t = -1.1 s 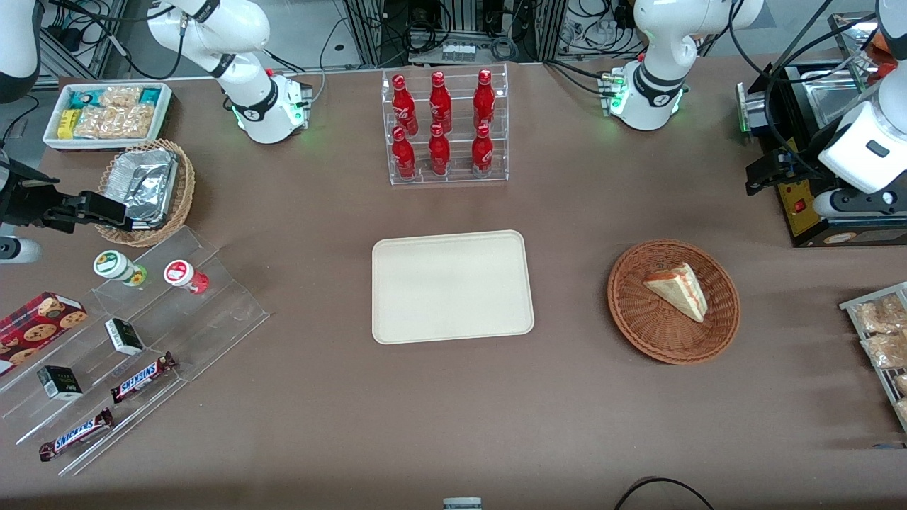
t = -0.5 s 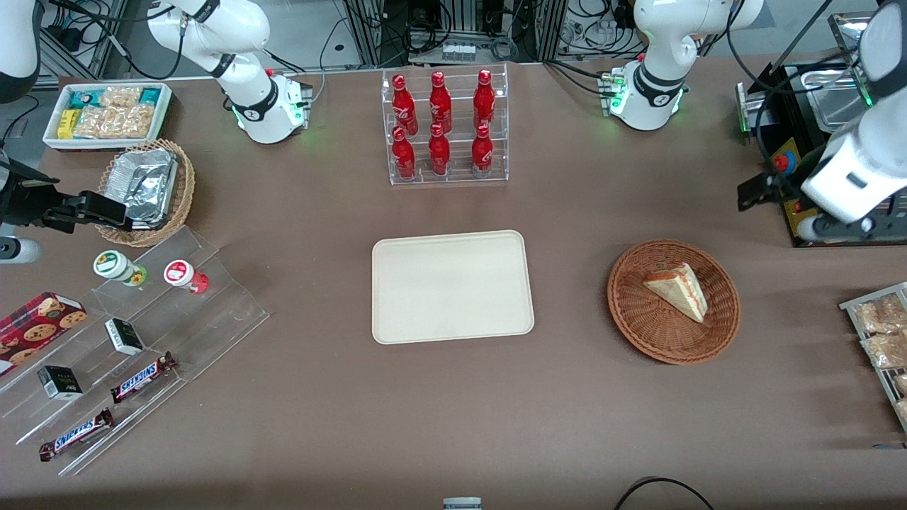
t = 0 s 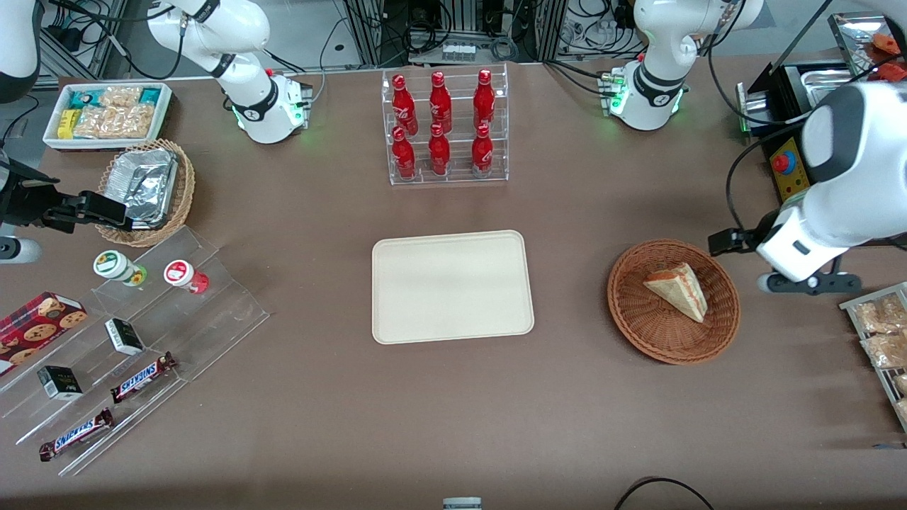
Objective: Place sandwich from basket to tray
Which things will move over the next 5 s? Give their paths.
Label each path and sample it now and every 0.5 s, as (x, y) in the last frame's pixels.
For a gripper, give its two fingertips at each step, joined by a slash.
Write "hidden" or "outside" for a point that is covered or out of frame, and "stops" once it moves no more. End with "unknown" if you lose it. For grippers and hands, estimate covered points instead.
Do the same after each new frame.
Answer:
triangular sandwich: (679, 289) (679, 289) (679, 289) (679, 289) (679, 289) (679, 289) (679, 289) (684, 290) (658, 293) (560, 295) (480, 289)
gripper: (714, 251)/(764, 250) (692, 271)/(736, 263) (686, 286)/(721, 265) (682, 293)/(710, 266) (676, 289)/(702, 263) (670, 294)/(692, 267) (669, 293)/(681, 275) (677, 286)/(683, 277) (659, 283)/(665, 279) (550, 278)/(557, 276) (476, 273)/(483, 272)

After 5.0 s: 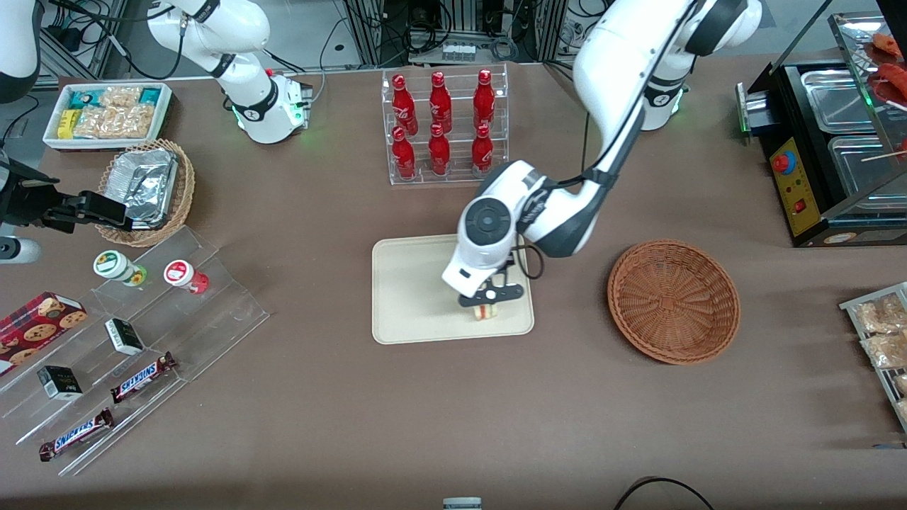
triangular sandwich: (482, 289) (457, 282) stops
gripper: (479, 274)/(486, 272) (451, 265)/(458, 264) (451, 263)/(458, 262) (447, 255)/(454, 254) (449, 260)/(455, 259) (449, 263)/(456, 262) (435, 267)/(465, 262) (438, 252)/(479, 244) (506, 267)/(552, 268) (627, 269)/(677, 277) (702, 240)/(754, 246)

